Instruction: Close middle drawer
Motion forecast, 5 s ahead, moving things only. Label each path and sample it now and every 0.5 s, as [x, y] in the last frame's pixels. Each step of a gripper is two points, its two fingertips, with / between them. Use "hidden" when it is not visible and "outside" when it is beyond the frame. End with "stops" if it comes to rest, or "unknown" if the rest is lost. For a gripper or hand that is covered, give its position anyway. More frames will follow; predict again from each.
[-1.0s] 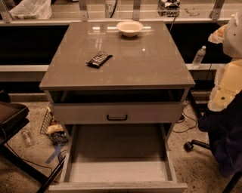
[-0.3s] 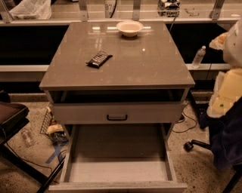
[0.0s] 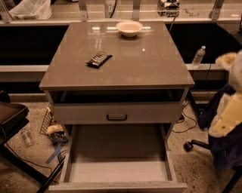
gray wooden drawer with black handle: [118, 155] [118, 155] [118, 155] [118, 155] [118, 155] [118, 155] [118, 155] [118, 155] [118, 155] [118, 150] [118, 139]
robot gripper: [216, 61]/[211, 134] [222, 93]/[211, 164] [218, 125]/[203, 186] [206, 141]/[197, 173] [199, 153]/[195, 166] [192, 167]/[191, 171] [181, 188]/[180, 191] [171, 191]/[169, 191] [162, 191]/[161, 191] [157, 186]/[156, 189] [155, 174]/[154, 177]

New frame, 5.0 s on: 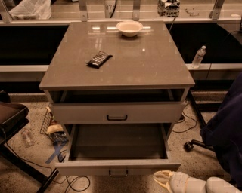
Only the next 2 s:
gray wooden drawer with black handle: [118, 139] [118, 137] [118, 135] [118, 126] [118, 118]
robot gripper: [155, 174]/[154, 177] [154, 168]/[153, 171] [152, 163]/[152, 165] [151, 156]/[150, 159] [150, 149]/[149, 152]

